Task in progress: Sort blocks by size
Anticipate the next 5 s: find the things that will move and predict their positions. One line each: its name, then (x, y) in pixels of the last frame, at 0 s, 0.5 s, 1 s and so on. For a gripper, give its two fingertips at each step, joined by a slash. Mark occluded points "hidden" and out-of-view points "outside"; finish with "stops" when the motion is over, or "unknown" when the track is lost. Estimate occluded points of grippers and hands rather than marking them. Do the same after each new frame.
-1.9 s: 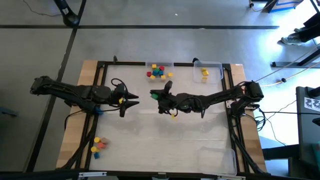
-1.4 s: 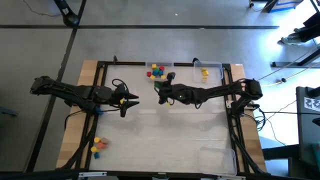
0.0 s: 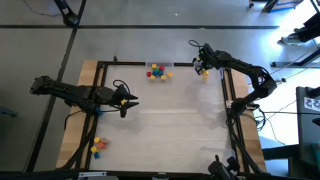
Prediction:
robot's left gripper: (138, 99)/(139, 103) (138, 99)/(139, 104) (139, 98)/(139, 103) (137, 102)/(137, 107) (130, 113)/(130, 118) (113, 130)/(115, 135) (105, 134)/(107, 138) (105, 138)/(106, 142) (103, 136)/(104, 140) (102, 134)/(105, 140) (100, 135)/(103, 141)
robot's right gripper: (205, 65)/(205, 65) (203, 69)/(209, 66) (179, 82)/(183, 76) (163, 107)/(164, 99) (155, 115)/(156, 106) (150, 117)/(150, 108) (151, 120)/(152, 112) stops

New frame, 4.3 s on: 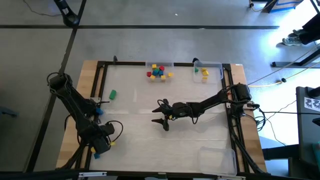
plain wooden cylinder: hidden hidden hidden hidden hidden (138, 117) (145, 112) (151, 112) (152, 111) (152, 112) (156, 113)
robot's left gripper: (103, 135)/(105, 140) (101, 136)/(104, 142) (100, 136)/(102, 140) (103, 135)/(104, 139) (124, 120)/(124, 124) (133, 115)/(134, 119) (142, 110)/(143, 115) (148, 110)/(149, 115) (151, 109)/(151, 114) (150, 110)/(151, 115) (145, 109)/(146, 118)
robot's right gripper: (151, 120)/(152, 112) (151, 120)/(152, 112) (151, 120)/(152, 112) (151, 120)/(152, 111) (152, 118)/(151, 109) (151, 115)/(150, 105) (151, 116)/(150, 106) (154, 116)/(152, 105) (153, 117)/(150, 107) (152, 115)/(151, 109) (152, 115)/(151, 110)

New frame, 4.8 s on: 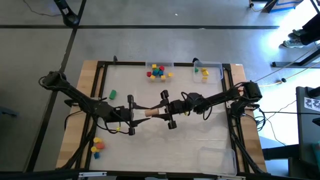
plain wooden cylinder: (152, 112) (162, 114) (181, 129) hidden hidden (203, 150) stops
robot's left gripper: (150, 110)/(150, 118) (135, 106)/(136, 114) (134, 105)/(134, 114) (134, 105)/(134, 114) (134, 105)/(134, 114) (134, 104)/(135, 113) (134, 104)/(135, 113) (127, 86)/(132, 93) (113, 88)/(119, 92) (110, 94)/(115, 98) (111, 97)/(115, 100)
robot's right gripper: (152, 115)/(150, 110) (160, 117)/(159, 112) (179, 133)/(178, 128) (196, 149)/(198, 145) (204, 153)/(206, 150) (202, 152)/(205, 147) (206, 153)/(210, 147) (186, 115)/(191, 109) (174, 107)/(178, 101) (174, 110)/(178, 104) (174, 111)/(178, 105)

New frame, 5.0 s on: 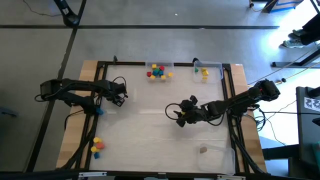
green cylinder: hidden hidden hidden (139, 107) (143, 112) (145, 114) (145, 115) (145, 116) (160, 119) (187, 143) (206, 150)
robot's left gripper: (111, 97)/(115, 100) (112, 97)/(115, 99) (118, 99)/(121, 101) (138, 107)/(138, 110) (143, 113)/(143, 117) (145, 114)/(144, 118) (144, 116)/(144, 121) (144, 115)/(143, 122) (135, 112)/(134, 120) stops
robot's right gripper: (174, 111)/(178, 105) (174, 114)/(178, 107) (174, 115)/(176, 108) (165, 116)/(166, 108) (157, 117)/(158, 106) (146, 119)/(146, 109) (140, 118)/(140, 113) (141, 118)/(141, 113) (156, 122)/(156, 116) (182, 145)/(182, 140) (200, 152)/(201, 148)

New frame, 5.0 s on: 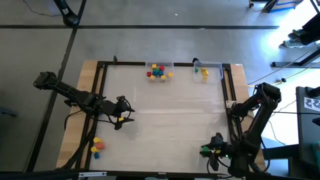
plain wooden cylinder: (203, 150) (204, 149) (205, 148) (204, 147) (203, 145) (202, 143) stops
clear plastic bin: (217, 159) (217, 159) (217, 158) (217, 157) (216, 155) (214, 154) stops
robot's left gripper: (135, 112)/(134, 120) (136, 112)/(135, 120) (136, 112)/(135, 120) (136, 112)/(135, 120) (136, 112)/(135, 120) (136, 112)/(135, 120) (138, 111)/(137, 120) (128, 115)/(128, 123) (106, 124)/(109, 131) (99, 115)/(104, 122) (101, 106)/(104, 113)
robot's right gripper: (200, 152)/(201, 148) (206, 152)/(208, 149) (205, 149)/(208, 146) (205, 149)/(208, 144) (206, 149)/(211, 143) (198, 145)/(202, 139) (171, 137)/(174, 129) (163, 124)/(166, 116) (162, 123)/(165, 116) stops

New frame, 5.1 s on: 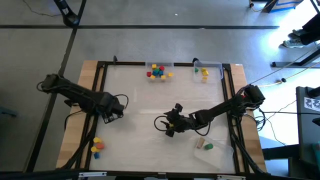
blue cylinder: hidden hidden (99, 111) hidden hidden hidden hidden (147, 118) (148, 119) (148, 119) (152, 120)
robot's left gripper: (102, 106)/(105, 113) (100, 105)/(101, 112) (99, 105)/(99, 112) (97, 106)/(97, 111) (101, 107)/(101, 111) (119, 109)/(119, 113) (139, 112)/(139, 116) (148, 117)/(147, 122) (148, 119)/(148, 124) (148, 119)/(148, 124) (147, 116)/(145, 124)
robot's right gripper: (161, 121)/(164, 114) (161, 121)/(164, 114) (161, 121)/(164, 114) (161, 121)/(164, 114) (161, 121)/(164, 114) (161, 121)/(164, 114) (158, 122)/(161, 112) (151, 125)/(153, 113) (146, 123)/(146, 114) (146, 121)/(146, 116) (148, 121)/(149, 116)

